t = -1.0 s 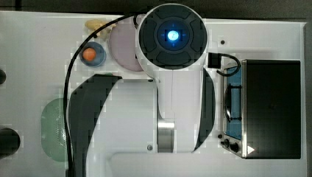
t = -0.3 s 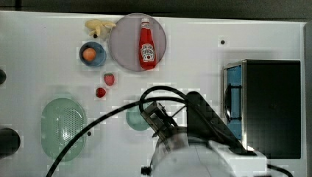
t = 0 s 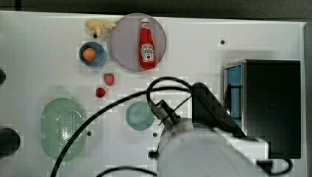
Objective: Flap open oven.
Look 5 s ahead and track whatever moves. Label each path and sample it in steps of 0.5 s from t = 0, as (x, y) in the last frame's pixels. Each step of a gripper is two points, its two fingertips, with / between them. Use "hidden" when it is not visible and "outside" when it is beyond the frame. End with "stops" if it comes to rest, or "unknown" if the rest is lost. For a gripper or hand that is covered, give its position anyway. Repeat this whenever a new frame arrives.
blue oven door with black handle: (234, 102) (234, 102) (234, 102) (234, 102) (234, 102) (234, 102) (234, 102) (234, 102) (232, 102) (221, 102) (211, 102)
gripper: (183, 132)/(170, 116) (180, 130)/(171, 121) (204, 123)/(193, 118) (230, 116)/(220, 112) (242, 110)/(233, 108) (246, 109)/(238, 107) (242, 106)/(234, 105) (244, 107)/(235, 106) (234, 105)/(226, 105) (218, 101)/(211, 101) (196, 100)/(190, 101)

